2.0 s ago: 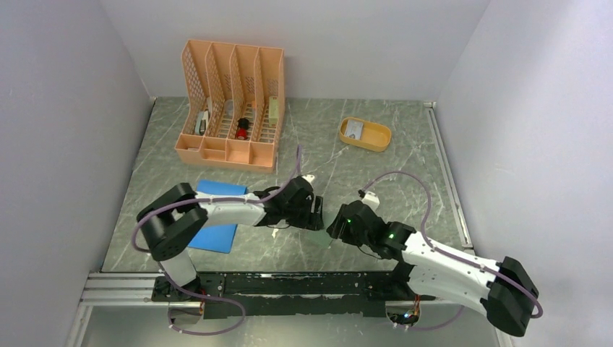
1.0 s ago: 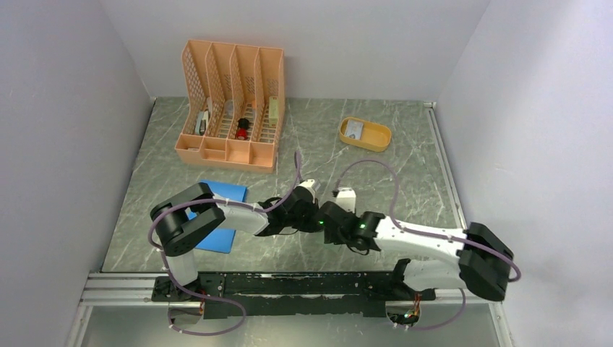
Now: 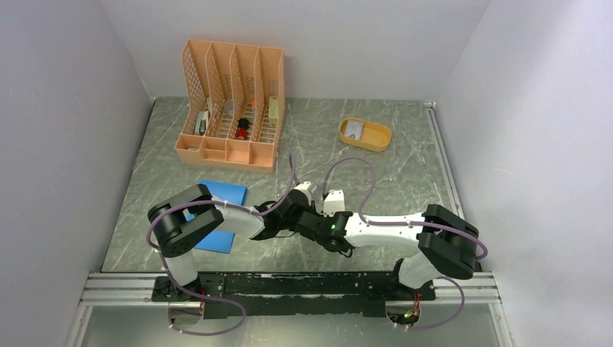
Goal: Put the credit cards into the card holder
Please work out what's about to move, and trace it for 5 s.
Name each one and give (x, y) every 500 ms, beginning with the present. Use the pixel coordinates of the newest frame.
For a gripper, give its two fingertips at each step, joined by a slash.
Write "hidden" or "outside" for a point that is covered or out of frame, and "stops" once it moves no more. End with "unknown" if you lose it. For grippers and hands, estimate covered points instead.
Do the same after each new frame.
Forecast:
green card holder: hidden hidden hidden hidden hidden (335, 232) (334, 230) (331, 227) (330, 226) (323, 227) (318, 231)
robot's left gripper: (322, 230)/(323, 230) (313, 236)/(314, 236) (324, 231)/(327, 231) (333, 232)/(334, 232) (335, 231)/(336, 231) (336, 230)/(336, 230) (328, 226)/(328, 226) (325, 226)/(325, 225) (323, 225)/(323, 225) (300, 220)/(313, 220) (292, 230)/(305, 231)
robot's right gripper: (334, 233)/(339, 233) (334, 231)/(337, 232) (334, 231)/(337, 231) (337, 231)/(340, 231) (343, 233)/(345, 233) (355, 238)/(357, 238) (340, 228)/(360, 236) (345, 231)/(357, 236) (344, 232)/(344, 232) (327, 210)/(328, 210) (336, 216)/(336, 216)

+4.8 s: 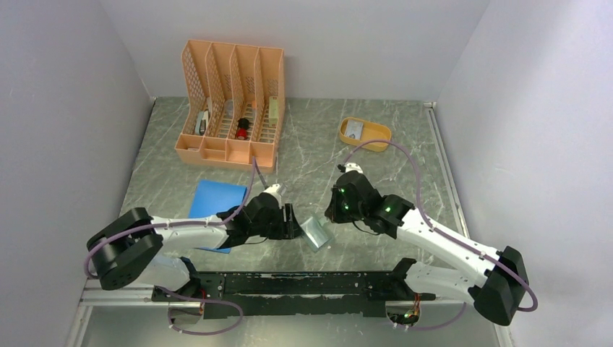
green card holder: (316, 233) (322, 228) (326, 226) (329, 225) (332, 224) (333, 225) (334, 225) (332, 223) (332, 222) (331, 221) (329, 217)
robot's left gripper: (289, 231)/(302, 232) (302, 223)/(314, 224) (330, 220)/(338, 221) (343, 226)/(351, 228) (345, 226)/(357, 229) (343, 226)/(356, 229) (337, 223)/(353, 224) (331, 214)/(348, 215) (294, 195)/(313, 195) (288, 217)/(305, 218) (300, 219)/(313, 220)
robot's right gripper: (327, 213)/(327, 213) (350, 221)/(350, 221) (353, 220)/(359, 221) (347, 204)/(359, 207) (346, 216)/(362, 220) (345, 217)/(363, 226) (343, 214)/(359, 223) (338, 208)/(355, 215) (335, 210)/(348, 215) (343, 223)/(349, 225) (339, 219)/(343, 220)

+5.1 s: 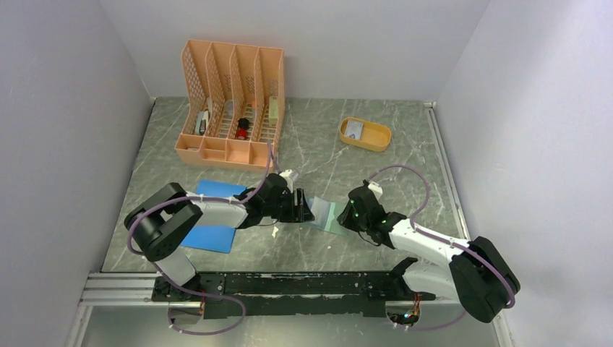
green card holder: (329, 217) (328, 214) (332, 213) (332, 212) (333, 214) (322, 218) (317, 219) (314, 221) stops
robot's left gripper: (301, 219)/(314, 219) (309, 224)/(314, 224) (316, 221)/(322, 220) (316, 217)/(321, 216) (317, 215)/(317, 215) (299, 222)/(299, 222) (295, 223)/(295, 223) (291, 225)/(291, 225) (288, 228)/(288, 228) stops
robot's right gripper: (339, 219)/(343, 220) (339, 218)/(342, 220) (338, 218)/(342, 219) (338, 218)/(342, 219) (339, 220)/(343, 222) (335, 223)/(340, 225) (330, 223)/(336, 226) (328, 221)/(334, 225) (325, 221)/(333, 227) (322, 216)/(330, 225) (320, 221)/(327, 229)

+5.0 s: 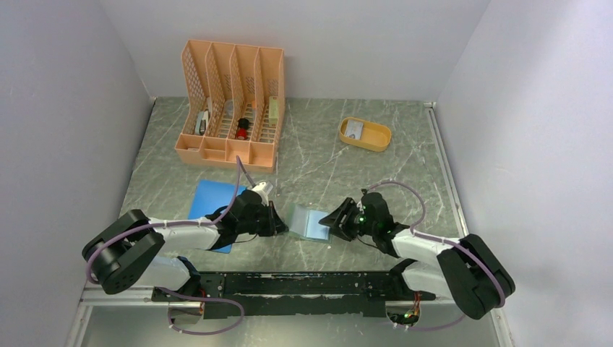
robot's left gripper: (287, 229)/(287, 229) (283, 229)/(285, 229) (284, 210)/(295, 210) (306, 218)/(318, 219) (306, 222)/(317, 223) (310, 222)/(310, 222) (310, 222)/(310, 222) (310, 222)/(310, 222) (311, 222)/(311, 222) (309, 222)/(311, 222) (301, 217)/(314, 219)

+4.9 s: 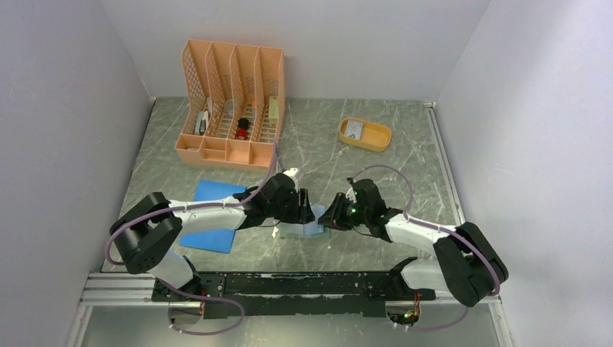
robot's left gripper: (301, 217)/(314, 219) (297, 218)/(311, 220) (292, 215)/(306, 216) (282, 210)/(297, 211) (291, 216)/(305, 219) (296, 220)/(311, 226) (295, 220)/(302, 223) (290, 221)/(290, 221) (288, 223)/(289, 223) (290, 226)/(290, 226) (276, 218)/(291, 219)
robot's right gripper: (317, 221)/(320, 223) (307, 224)/(314, 227) (304, 219)/(305, 219) (308, 212)/(308, 212) (310, 220)/(310, 220) (310, 220)/(310, 220) (309, 220)/(309, 220) (314, 222)/(314, 222) (312, 215)/(318, 216) (301, 222)/(305, 224) (300, 221)/(305, 223)

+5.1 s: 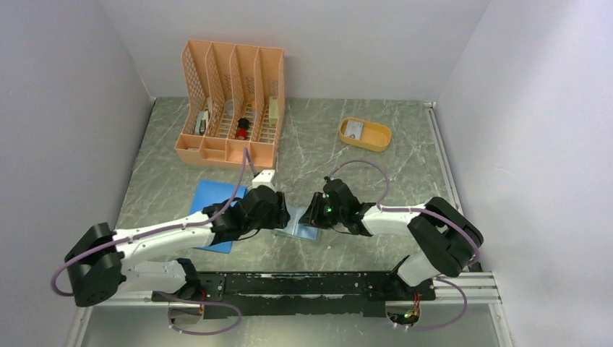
robot's left gripper: (275, 215)/(289, 216) (293, 221)/(298, 222) (287, 223)/(291, 223) (288, 223)/(292, 223) (286, 223)/(293, 223) (288, 217)/(294, 217) (276, 206)/(290, 206) (261, 204)/(277, 205) stops
robot's right gripper: (300, 221)/(305, 222) (302, 220)/(307, 221) (310, 223)/(316, 225) (312, 223)/(323, 226) (319, 214)/(331, 215) (304, 214)/(313, 215) (321, 165)/(337, 171) (355, 125)/(369, 136) (351, 121)/(368, 133) (349, 134)/(367, 144) (343, 142)/(362, 152)

